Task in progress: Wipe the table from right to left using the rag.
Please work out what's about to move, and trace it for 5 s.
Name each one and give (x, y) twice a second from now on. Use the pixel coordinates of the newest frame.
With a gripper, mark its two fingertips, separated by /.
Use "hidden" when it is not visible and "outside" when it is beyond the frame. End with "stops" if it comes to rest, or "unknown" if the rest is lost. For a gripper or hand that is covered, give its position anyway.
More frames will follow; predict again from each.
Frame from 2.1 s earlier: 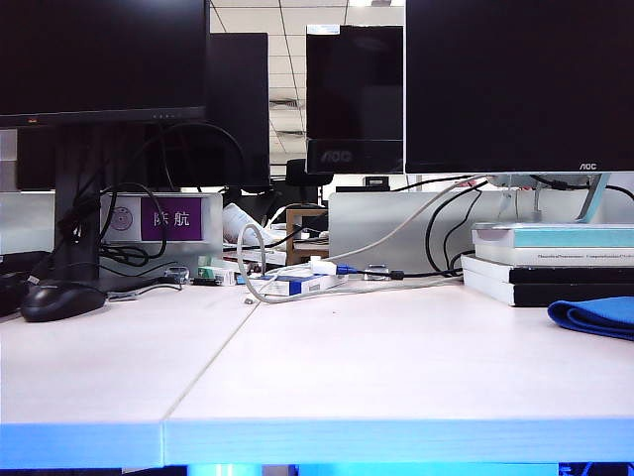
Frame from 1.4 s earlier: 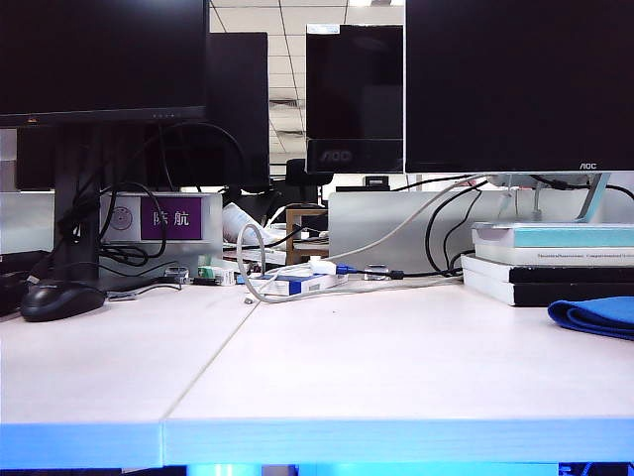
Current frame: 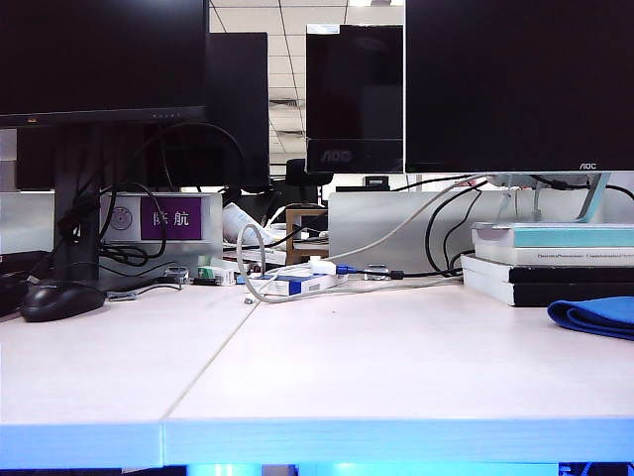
blue rag: (632, 319) (632, 319) (632, 319) (632, 319) (632, 319) (632, 319) (632, 319) (632, 319) (632, 324) (632, 331) (614, 336)
robot's right gripper: outside outside outside outside outside outside outside outside outside outside (610, 349)/(611, 348)

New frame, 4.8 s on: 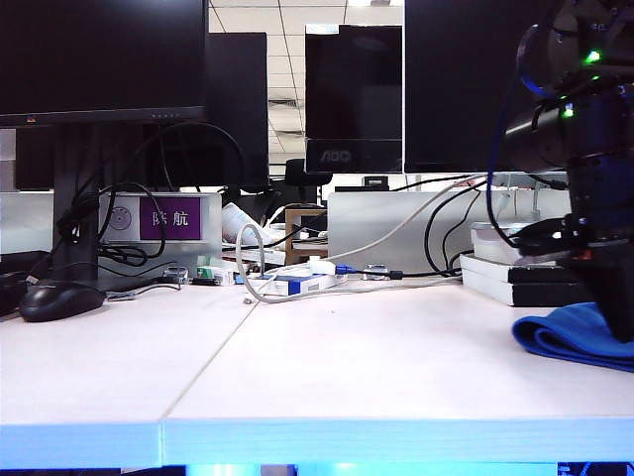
blue rag: (630, 335) (585, 338) (530, 340) (469, 342) (395, 340) (288, 340) (189, 342) (121, 344) (73, 347) (25, 350) (6, 352)
robot's right gripper: (621, 348)/(623, 348) (579, 350)/(581, 349) (501, 349)/(503, 349) (452, 350)/(454, 350) (405, 349)/(406, 349) (276, 346)/(278, 346) (199, 347)/(201, 347) (97, 347)/(99, 347) (21, 356)/(24, 356) outside/(1, 350) outside

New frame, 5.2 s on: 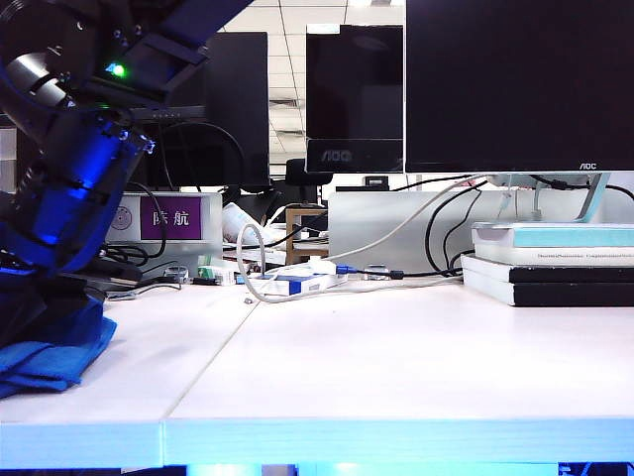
blue rag: (3, 352) (3, 355) (6, 355) (13, 355) (16, 356) (22, 356) (40, 357) (50, 357) stops
robot's left gripper: outside outside outside outside outside outside outside outside outside outside (7, 263)/(7, 263)
robot's right gripper: outside outside outside outside/(2, 363) (2, 364)/(5, 364) outside/(13, 364) outside/(43, 359) outside/(34, 325) outside/(39, 318) stops

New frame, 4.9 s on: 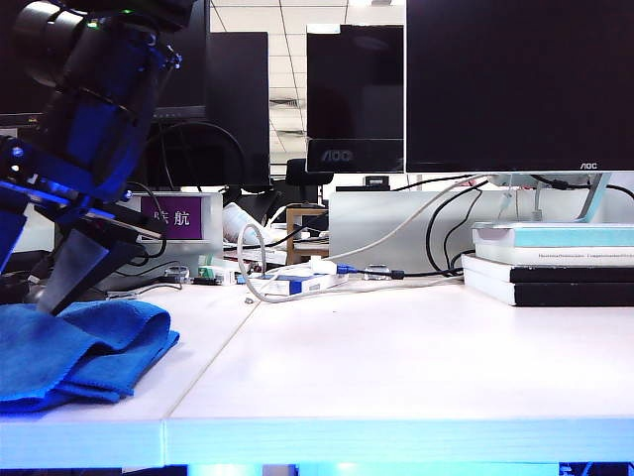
robot's left gripper: outside (42, 252)/(42, 252) (37, 276)/(37, 276) (26, 293)/(26, 293) (38, 331)/(38, 331) (36, 340)/(36, 340) (46, 267)/(46, 267) (47, 111)/(47, 111) outside outside outside
robot's right gripper: outside/(37, 316) outside/(40, 315) outside/(35, 314) outside/(35, 312) outside/(34, 307) outside/(61, 174) (118, 70)/(119, 70) outside outside outside outside

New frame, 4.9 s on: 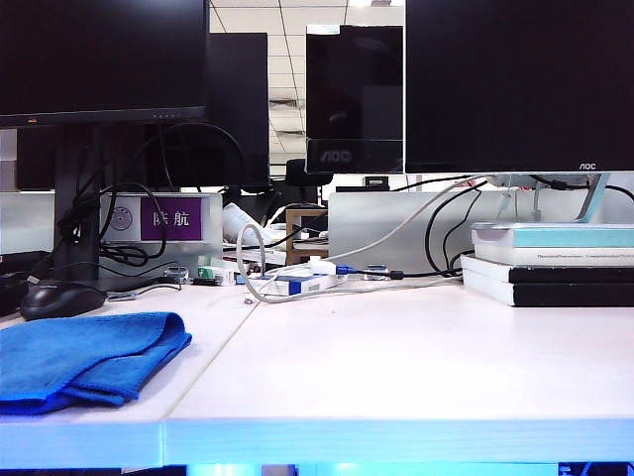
robot's right gripper: outside outside (543, 126)/(544, 126) (579, 251)/(580, 251) (582, 257)/(583, 257) (581, 256)/(582, 256) (581, 256)/(582, 256) outside outside outside outside

